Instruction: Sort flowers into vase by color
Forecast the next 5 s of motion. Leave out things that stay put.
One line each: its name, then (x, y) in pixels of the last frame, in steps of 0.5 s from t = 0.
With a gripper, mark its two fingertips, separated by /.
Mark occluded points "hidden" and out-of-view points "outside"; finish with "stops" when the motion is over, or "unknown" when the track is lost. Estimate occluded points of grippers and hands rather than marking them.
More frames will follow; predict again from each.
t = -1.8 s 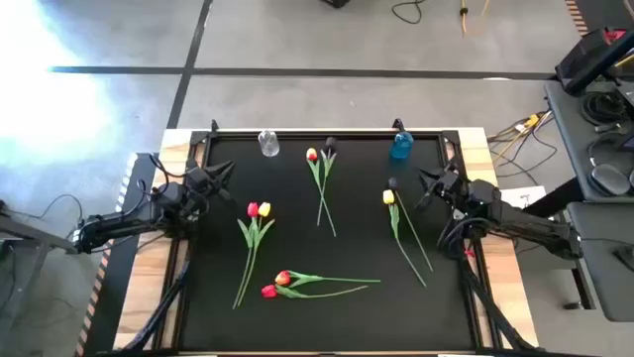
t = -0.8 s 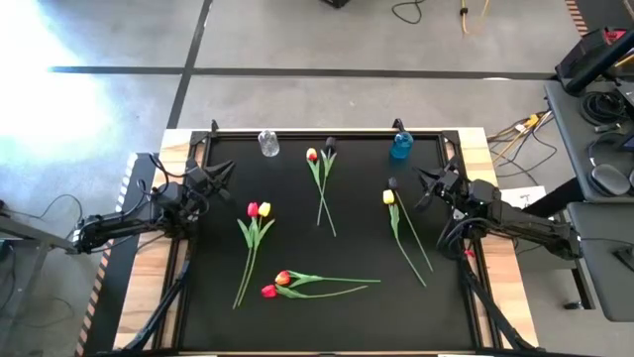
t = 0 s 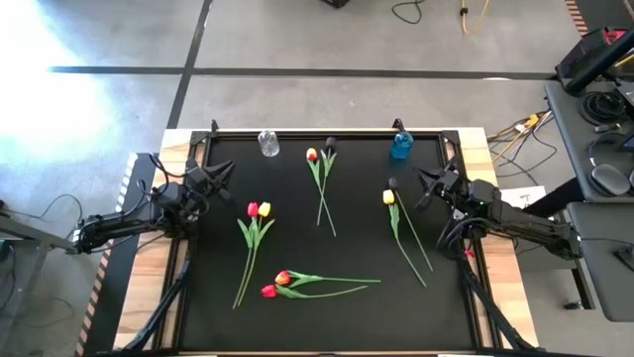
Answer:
black tulip without leaves: (407, 217) (407, 217) (407, 217) (407, 217) (407, 217) (408, 217) (409, 215) (410, 214) (410, 211) (410, 205) (412, 175)
right gripper: (416, 172)/(418, 168) (414, 182)/(415, 178) (412, 192)/(413, 187) (412, 182)/(412, 178) (404, 180)/(404, 174) (393, 192)/(393, 183) (391, 195)/(396, 186) (389, 198)/(399, 190) (395, 191)/(403, 188) (397, 185)/(401, 183) (401, 157)/(405, 155)

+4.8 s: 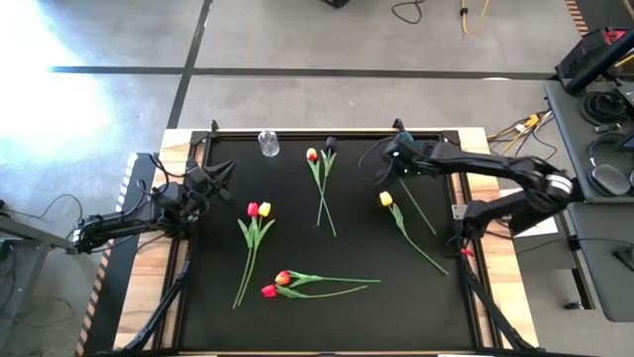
black tulip without leaves: (410, 195) (416, 144) (419, 102) (416, 99) (413, 98) (413, 104) (414, 111) (415, 114) stops
right gripper: (396, 176)/(400, 174) (407, 128)/(411, 126) (415, 89)/(419, 87) (412, 85)/(416, 83) (410, 84)/(414, 83) (411, 91)/(415, 89) (414, 99)/(417, 98) (414, 104)/(419, 103) (412, 105)/(417, 105) (412, 108)/(418, 107) (411, 111)/(419, 110)

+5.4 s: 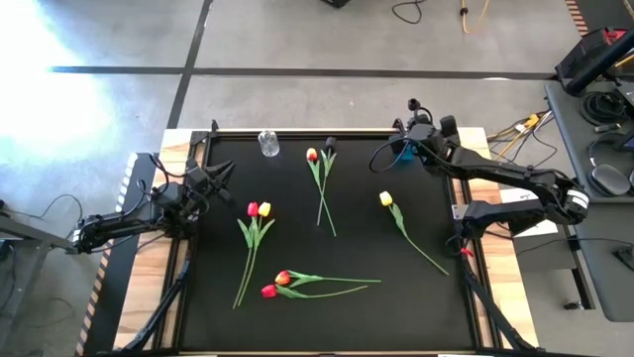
blue glass vase: (402, 148) (414, 145) stops
left gripper: (232, 161)/(235, 164) (232, 161)/(235, 164) (232, 161)/(235, 164) (232, 161)/(235, 164) (232, 161)/(235, 164) (232, 160)/(235, 163) (234, 164)/(236, 167) (246, 188)/(246, 192) (254, 221)/(248, 225) (260, 228)/(251, 231) (265, 229)/(255, 230)
right gripper: (410, 114)/(420, 112) (410, 114)/(423, 111) (408, 117)/(421, 113) (397, 153)/(407, 145) (381, 195)/(385, 186) (366, 202)/(368, 197) (357, 207)/(358, 204) (353, 203)/(354, 200) stops

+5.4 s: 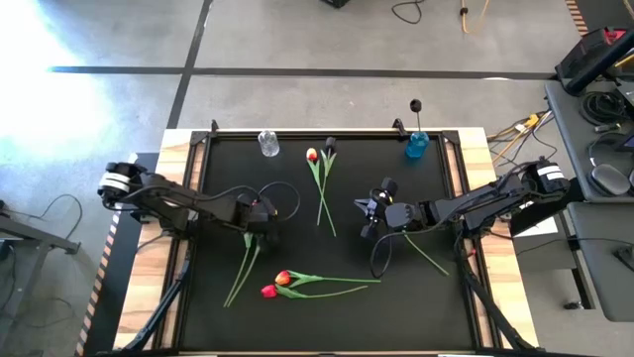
yellow tulip: (256, 250) (256, 250) (254, 220) (253, 176) (255, 144) (258, 123) (259, 101) (266, 102) (266, 111) (267, 112) (275, 109)
red tulip: (246, 247) (246, 247) (230, 229) (235, 228) stops
left gripper: (269, 229)/(258, 229) (266, 228)/(263, 228) (270, 206)/(268, 208) (256, 164)/(257, 166) (250, 131)/(253, 134) (252, 109)/(255, 112) (253, 90)/(256, 93) (260, 88)/(263, 91) (261, 98)/(263, 101) (260, 104)/(264, 108) (258, 116)/(262, 121)

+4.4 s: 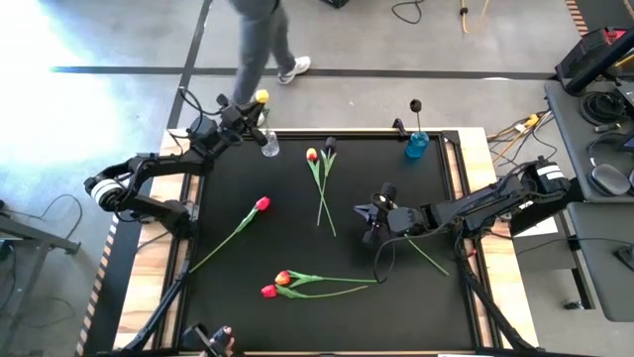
yellow tulip: (265, 113) (273, 110) (282, 107) stops
left gripper: (261, 101)/(265, 104) (259, 113)/(263, 118) (257, 125)/(261, 131) (252, 150)/(253, 153) (257, 160)/(258, 162) (260, 161)/(261, 164) (263, 162)/(263, 165) stops
right gripper: (353, 208)/(354, 206) (353, 208)/(354, 206) (353, 208)/(354, 206) (349, 204)/(350, 201) (342, 195)/(342, 192) (341, 193)/(341, 191) (340, 193)/(341, 191) (330, 200)/(331, 197) (319, 192)/(322, 187) (319, 194)/(326, 190) (318, 197)/(328, 193)

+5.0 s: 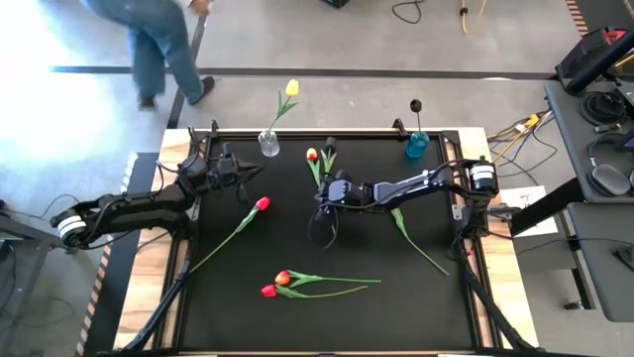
black tulip with leaves: (326, 172) (326, 172) (326, 172) (326, 172) (326, 172) (326, 172) (326, 172) (355, 154) (383, 137) (412, 119) (428, 104)
right gripper: (318, 197)/(328, 193) (318, 196)/(328, 192) (319, 195)/(329, 191) (320, 186)/(330, 183) (322, 177)/(332, 176) (324, 171)/(328, 170) (321, 169)/(325, 167) (354, 160)/(358, 158) (386, 151)/(390, 149) (419, 143)/(423, 140) (428, 122)/(432, 120)

